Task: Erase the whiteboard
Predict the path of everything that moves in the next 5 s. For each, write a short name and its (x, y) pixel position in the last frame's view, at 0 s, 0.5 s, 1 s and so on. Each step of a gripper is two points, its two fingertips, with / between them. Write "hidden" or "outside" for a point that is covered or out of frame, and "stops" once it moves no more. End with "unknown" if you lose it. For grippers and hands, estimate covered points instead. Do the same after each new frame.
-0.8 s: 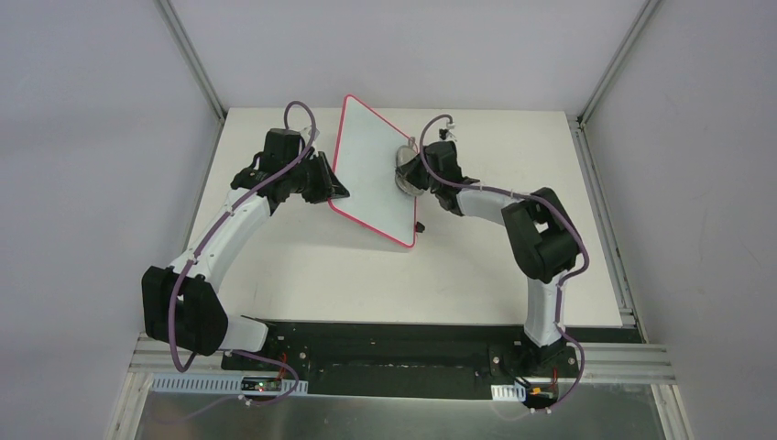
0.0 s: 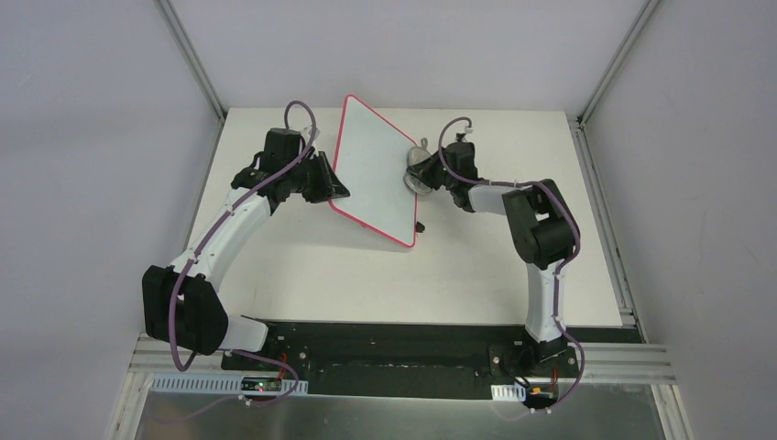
round grey scrubbing pad: (419, 171) (385, 151) (382, 148) (412, 153) (398, 156) (384, 159) (373, 170) (388, 193) (403, 216) (414, 223) (414, 212)
right gripper: (407, 168)/(410, 175) (372, 150)/(375, 156) (369, 146)/(373, 152) (401, 149)/(405, 155) (387, 153)/(390, 159) (371, 157)/(375, 163) (361, 168)/(364, 176) (376, 191)/(378, 198) (391, 214)/(392, 220) (402, 219)/(403, 225) (402, 208)/(404, 215)

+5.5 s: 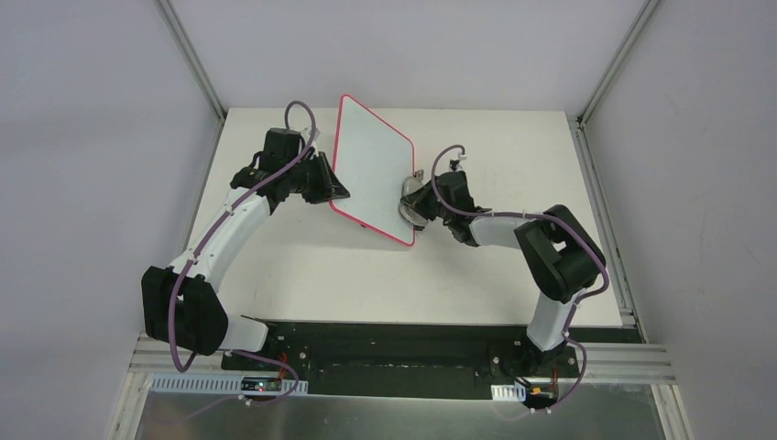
round grey scrubbing pad: (414, 202) (405, 196) (408, 196) (392, 197) (370, 178) (388, 187) (386, 192) (408, 215) (466, 231) (479, 258) (473, 275)
left gripper: (350, 197)/(351, 193) (350, 198)/(351, 194) (349, 197)/(350, 193) (348, 199)/(350, 195) (348, 199)/(350, 196) (348, 199)/(350, 196) (348, 199)/(350, 196) (349, 199)/(350, 195) (340, 214)/(357, 208) (329, 211)/(349, 205) (311, 212)/(324, 196)
right gripper: (402, 198)/(404, 205) (393, 192)/(396, 199) (396, 194)/(398, 201) (380, 196)/(382, 202) (358, 176)/(361, 183) (376, 185)/(378, 191) (373, 191)/(376, 198) (404, 212)/(407, 218) (463, 226)/(466, 235) (474, 249)/(479, 259) (457, 253)/(473, 263)

